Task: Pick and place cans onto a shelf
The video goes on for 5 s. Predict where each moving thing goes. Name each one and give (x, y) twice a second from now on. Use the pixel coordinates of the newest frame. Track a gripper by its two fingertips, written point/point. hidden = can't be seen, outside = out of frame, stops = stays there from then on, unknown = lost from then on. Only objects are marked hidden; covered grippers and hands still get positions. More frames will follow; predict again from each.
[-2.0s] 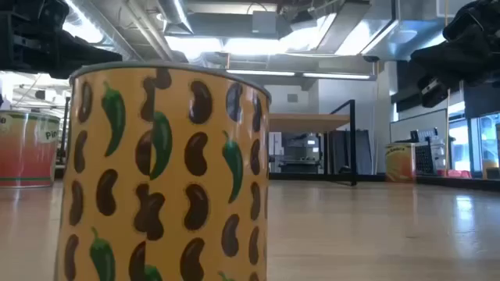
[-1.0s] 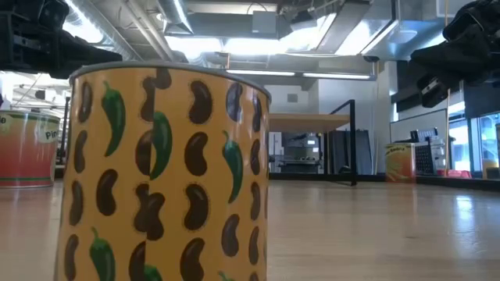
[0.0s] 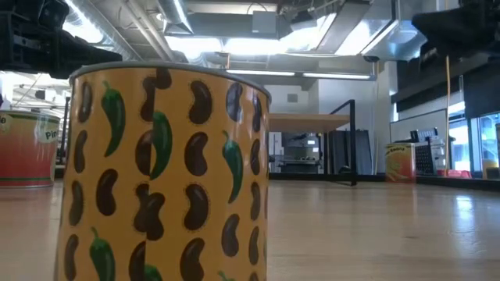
robot's left gripper: (118, 59)/(118, 59) (119, 48)/(119, 48) (128, 40)/(128, 40) stops
robot's right gripper: (412, 21)/(410, 22) (406, 21)/(405, 23) (411, 41)/(412, 42) (385, 22)/(386, 24) (408, 18)/(406, 27) (487, 45)/(477, 55) outside outside outside outside outside

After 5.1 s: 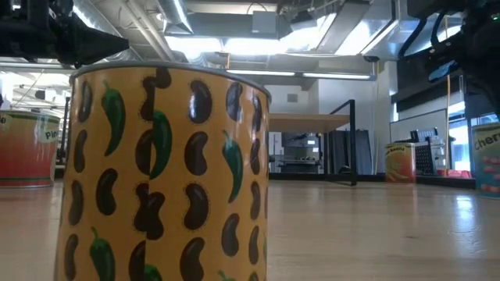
blue and yellow cherries can: (495, 159) (478, 146) (428, 96) (379, 80) (330, 66) (309, 85) (303, 94) (303, 95) (303, 96) (304, 97) (307, 99)
robot's left gripper: (128, 43)/(128, 43) (128, 43)/(128, 43) (128, 43)/(128, 43) (123, 35)/(123, 35) (137, 13)/(137, 13) (138, 16)/(138, 16) (138, 16)/(138, 16) (138, 16)/(138, 16) (137, 18)/(137, 18) stops
robot's right gripper: outside (472, 108)/(472, 108) (427, 65)/(427, 65) (385, 51)/(385, 51) (332, 36)/(332, 36) (305, 67)/(305, 67) (304, 74)/(304, 74) (303, 74)/(304, 75) (295, 68)/(295, 68) (292, 80)/(292, 80) (298, 95)/(298, 95)

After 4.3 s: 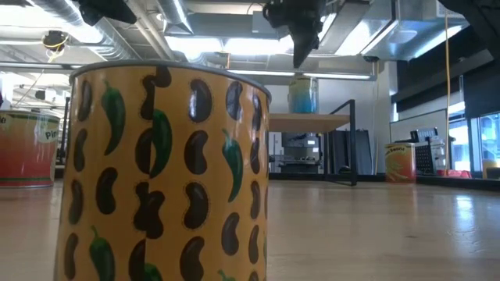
robot's right gripper: (297, 66)/(297, 66) (295, 90)/(295, 90) (303, 98)/(303, 98) (307, 99)/(307, 99) (298, 57)/(298, 57) outside outside outside outside outside outside

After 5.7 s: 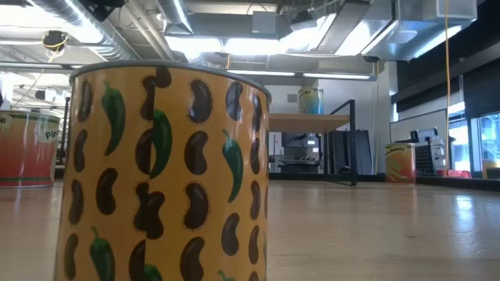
robot's right gripper: outside outside outside outside outside outside outside (488, 101)/(488, 101) (467, 102)/(460, 105) (483, 106)/(473, 110) (483, 106)/(472, 110)

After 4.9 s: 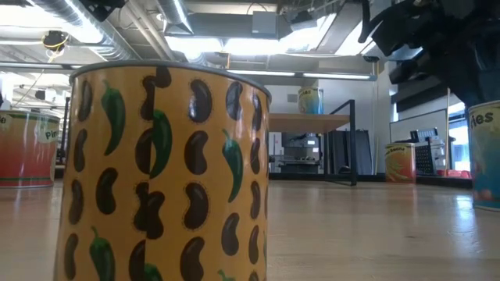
blue and yellow cherries can: (495, 155) (495, 155) (498, 155) (498, 155) (474, 152) (445, 123) (402, 79) (353, 58) (318, 61) (312, 82) (314, 91)
robot's right gripper: (486, 105)/(476, 109) (480, 107)/(469, 111) outside/(490, 130) (486, 127)/(485, 127) (444, 111)/(444, 112) (425, 83)/(425, 83) (395, 47)/(395, 47) (359, 29)/(359, 29) (319, 31)/(319, 31) (316, 63)/(316, 63) (318, 73)/(318, 73)

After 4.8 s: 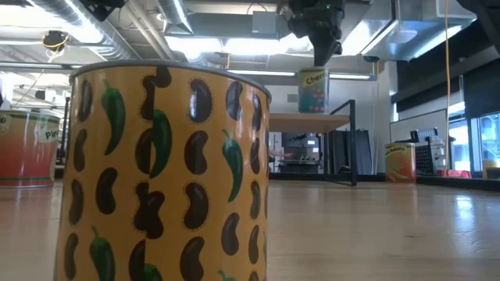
robot's left gripper: (122, 3)/(122, 3) (122, 3)/(122, 3) (122, 3)/(122, 3) (122, 3)/(122, 3) (121, 5)/(121, 5) (121, 5)/(121, 5) (121, 4)/(121, 4) (122, 5)/(122, 5) (71, 30)/(71, 30) (34, 37)/(35, 31) (50, 68)/(52, 64)
robot's right gripper: (317, 71)/(317, 71) (318, 73)/(319, 74) (322, 75)/(322, 75) (302, 37)/(302, 37) (304, 70)/(304, 70) (308, 79)/(308, 79) (292, 36)/(292, 36) outside outside stops

